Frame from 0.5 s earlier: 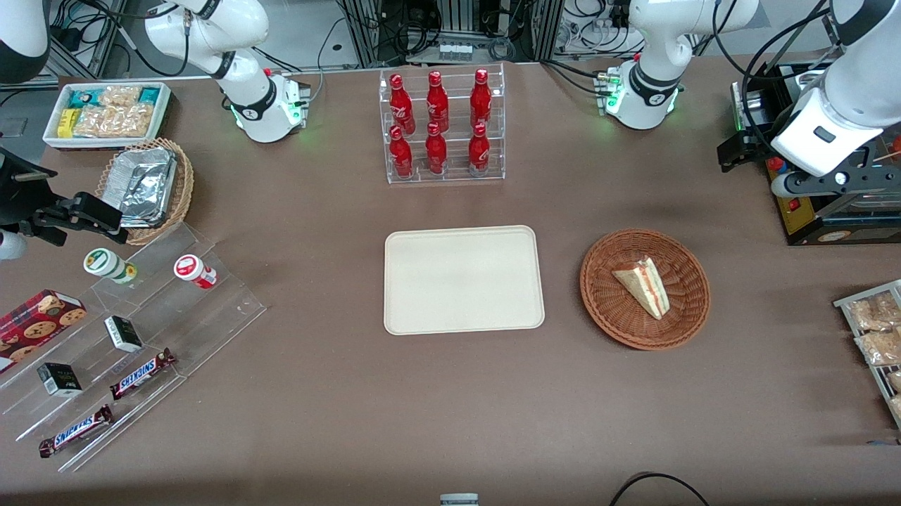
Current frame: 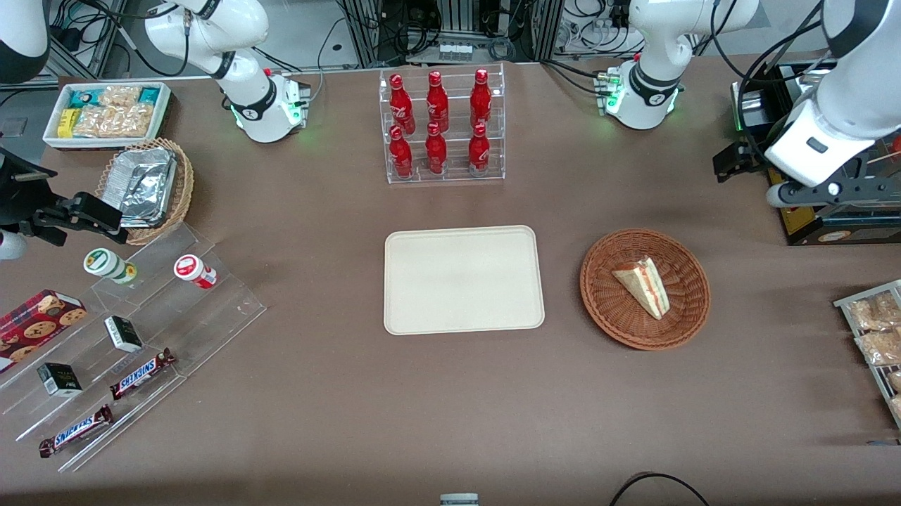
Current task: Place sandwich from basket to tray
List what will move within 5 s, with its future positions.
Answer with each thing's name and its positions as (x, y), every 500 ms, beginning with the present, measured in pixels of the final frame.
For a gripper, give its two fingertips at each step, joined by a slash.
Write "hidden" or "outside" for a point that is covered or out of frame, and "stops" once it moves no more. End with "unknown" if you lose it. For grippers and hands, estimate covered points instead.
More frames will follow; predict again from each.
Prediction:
wrapped triangular sandwich: (643, 287) (643, 287) (643, 287) (643, 287) (643, 287) (643, 287) (643, 287) (643, 287) (645, 285) (638, 283) (587, 284)
gripper: (721, 178)/(778, 174) (691, 214)/(742, 212) (667, 240)/(712, 239) (657, 256)/(698, 250) (646, 271)/(679, 251) (639, 277)/(666, 252) (636, 281)/(660, 254) (632, 283)/(655, 257) (637, 276)/(645, 267) (643, 268)/(649, 263) (594, 253)/(600, 251)

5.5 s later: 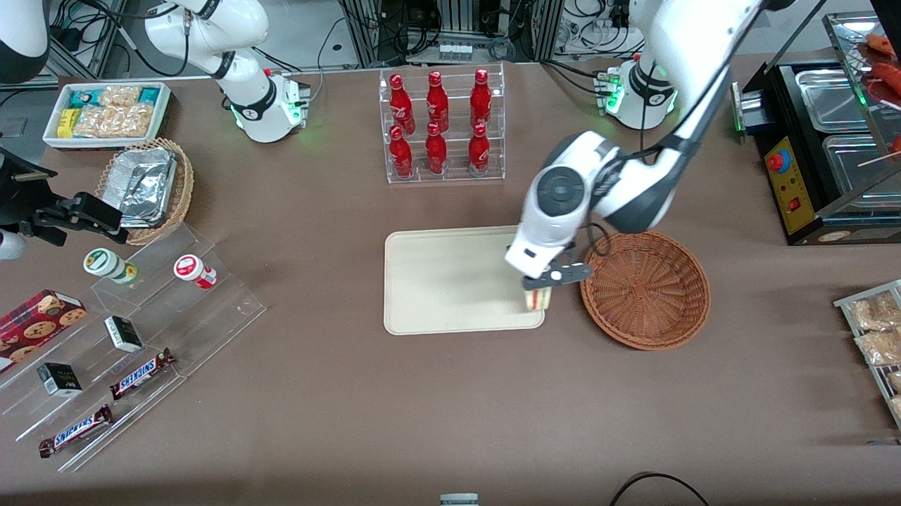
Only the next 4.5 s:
wrapped triangular sandwich: (535, 285) (487, 285) (466, 282) stops
gripper: (535, 259)/(541, 258) (482, 261)/(488, 259) (460, 263)/(466, 261) (459, 264)/(466, 262) (446, 271)/(479, 260) (465, 260)/(507, 250) (533, 259)/(575, 241) (562, 261)/(607, 245) (606, 247)/(655, 235) (662, 206)/(716, 203)

